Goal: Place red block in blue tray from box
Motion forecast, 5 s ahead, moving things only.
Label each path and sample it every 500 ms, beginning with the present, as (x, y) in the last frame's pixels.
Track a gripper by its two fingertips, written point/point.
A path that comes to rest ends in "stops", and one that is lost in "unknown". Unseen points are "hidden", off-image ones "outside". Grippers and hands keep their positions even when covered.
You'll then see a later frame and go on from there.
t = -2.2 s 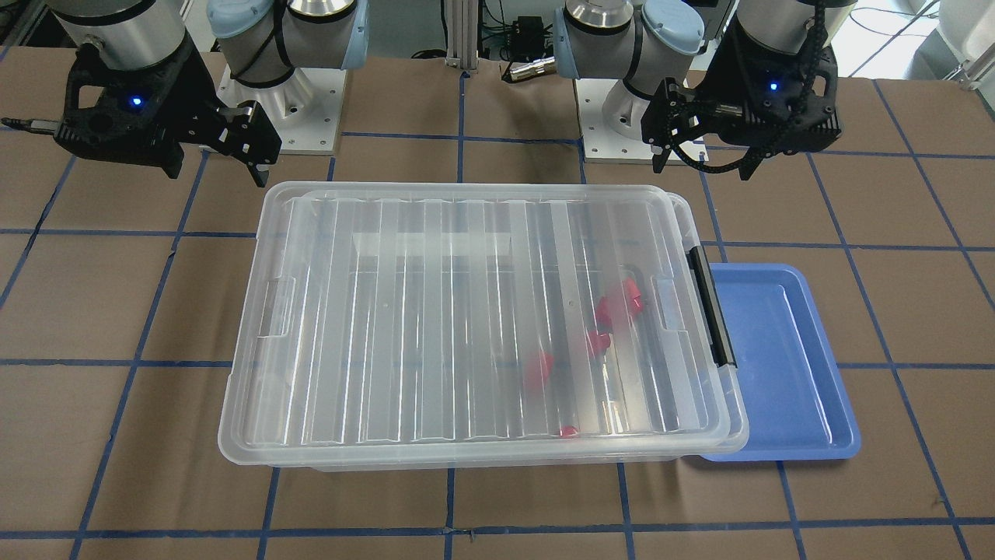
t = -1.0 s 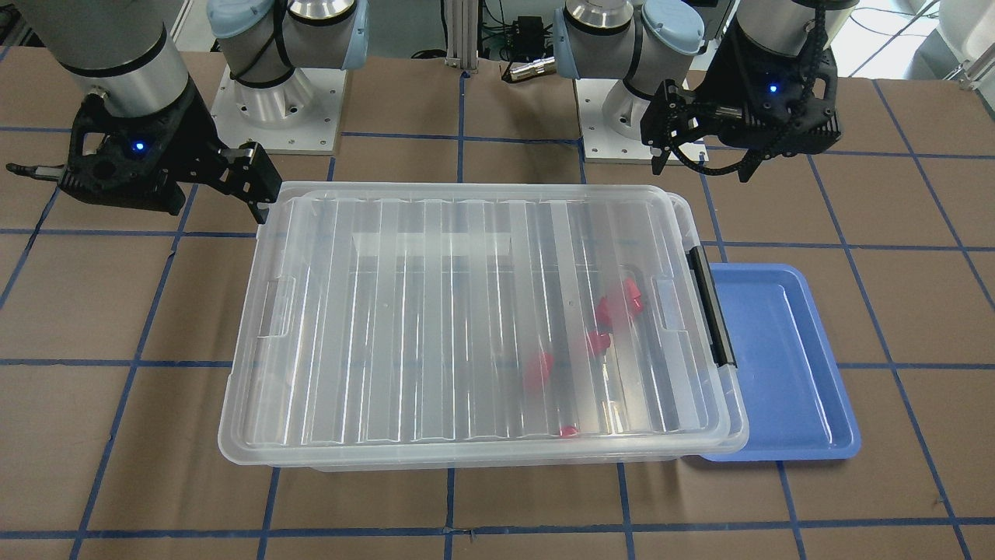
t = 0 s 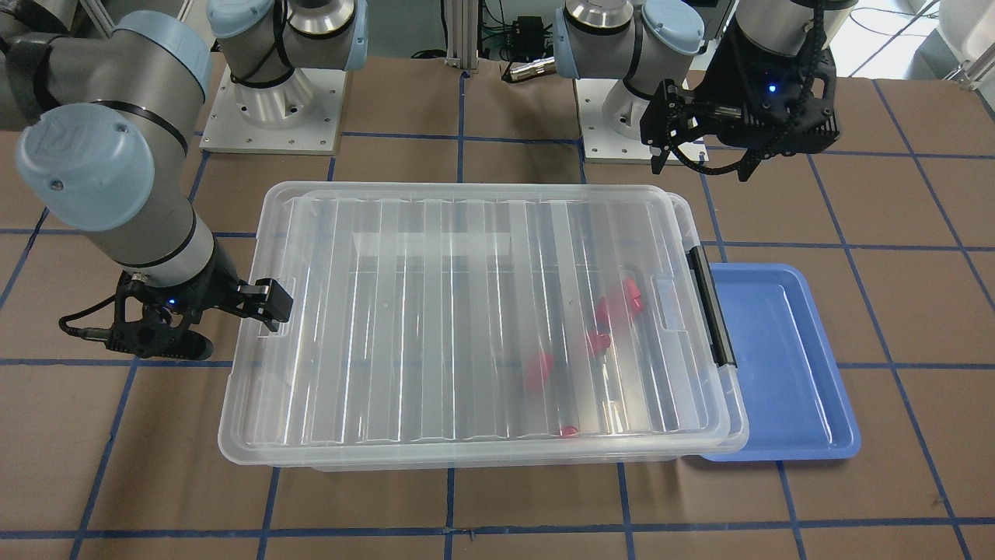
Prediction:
clear plastic box lid: (473, 320) (470, 320) (467, 320) (465, 320) (445, 320) (409, 320) (371, 320) (342, 319) (319, 317) (310, 316) (305, 316)
robot's left gripper: (737, 176)/(657, 170) (737, 176)/(658, 169) (737, 176)/(658, 169) (737, 175)/(658, 169) (737, 175)/(658, 169) (737, 176)/(658, 169) (720, 194)/(643, 188) (700, 238)/(626, 229) (682, 281)/(613, 262) (661, 305)/(600, 284) (638, 318)/(583, 297)
robot's right gripper: (273, 322)/(202, 314) (269, 329)/(199, 321) (265, 330)/(196, 322) (251, 331)/(182, 321) (228, 332)/(158, 322) (189, 334)/(119, 324) (154, 332)/(82, 325) (124, 328)/(48, 324) (100, 324)/(23, 321) (90, 321)/(13, 319) (85, 321)/(9, 318)

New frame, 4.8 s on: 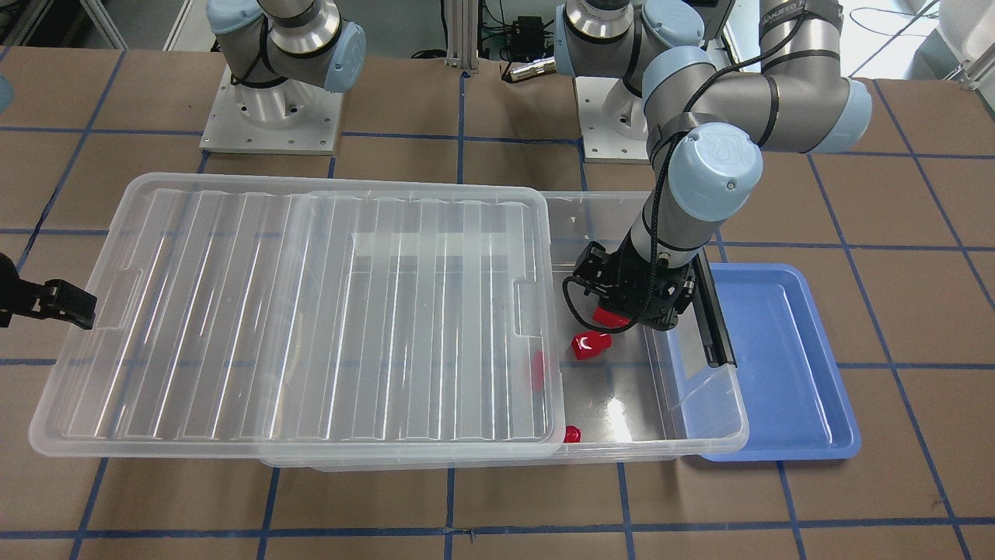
red block: (592, 344) (592, 344) (592, 344) (592, 344) (592, 344) (591, 348) (596, 350) (603, 352) (613, 345) (629, 322) (683, 326)
robot's left gripper: (650, 311)/(592, 291) (630, 329)/(576, 308) (627, 344)/(574, 324) (631, 349)/(579, 329) (626, 351)/(576, 331) (622, 355)/(575, 337) (613, 358)/(583, 344) (613, 356)/(594, 347) (623, 346)/(603, 337) (656, 310)/(632, 302) (759, 287)/(736, 283)
robot's right gripper: (86, 321)/(9, 318) (85, 321)/(8, 318) (81, 319)/(3, 316) (78, 318)/outside (61, 308)/outside (35, 284)/outside (44, 278)/outside stops

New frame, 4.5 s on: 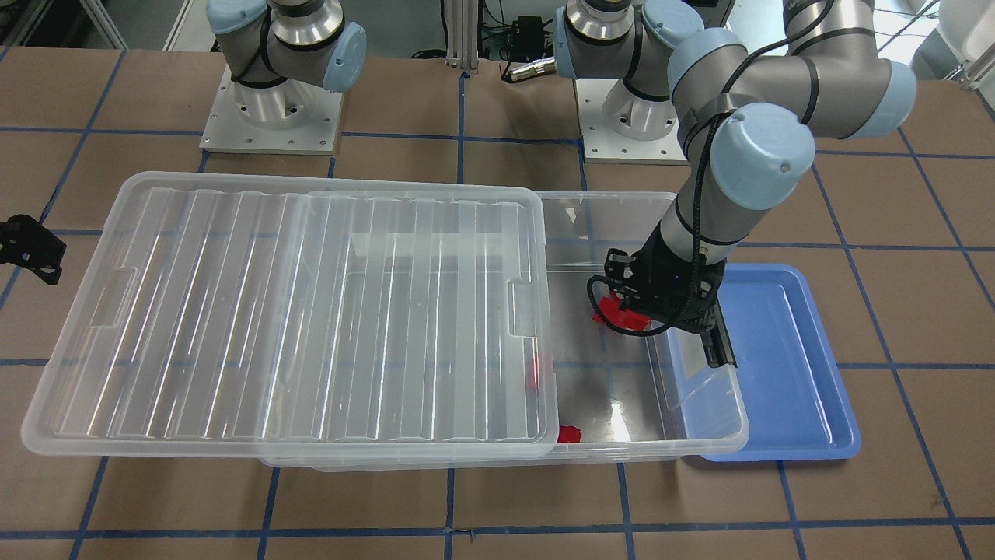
clear plastic box lid: (298, 314) (298, 314) (298, 314) (298, 314) (298, 314) (298, 314) (316, 316) (350, 318) (384, 320) (424, 322) (445, 321)
red block: (630, 320) (685, 326) (741, 332) (778, 336) (765, 337) (751, 339) stops
robot's left gripper: (660, 308)/(636, 301) (764, 287)/(741, 283) (802, 320)/(781, 316) (780, 337)/(760, 333) (778, 337)/(756, 333) (812, 322)/(759, 314) (835, 262)/(768, 256) (737, 218)/(662, 218) (698, 206)/(622, 204) (703, 201)/(626, 200) (716, 197)/(637, 196)
robot's right gripper: (51, 276)/outside (49, 279)/outside (40, 291)/outside (24, 298)/outside (53, 299)/outside (69, 296)/outside (81, 298)/(10, 294) (113, 304)/(42, 298) (150, 309)/(79, 302) (191, 314)/(121, 304) (227, 313)/(158, 303)

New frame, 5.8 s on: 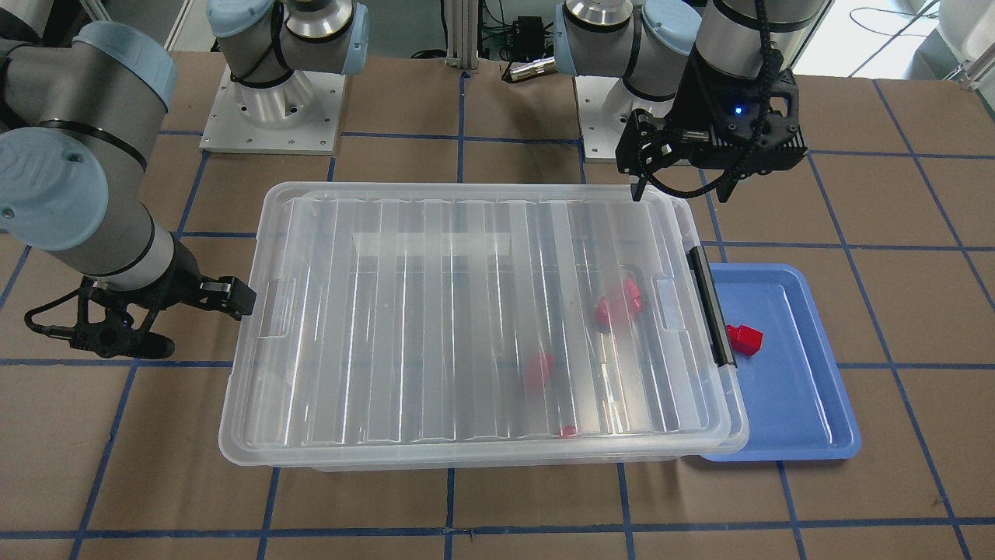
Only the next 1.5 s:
robot's right gripper: (231, 308)/(159, 298) (204, 273)/(126, 260) (247, 230)/(164, 223) (283, 197)/(205, 194)

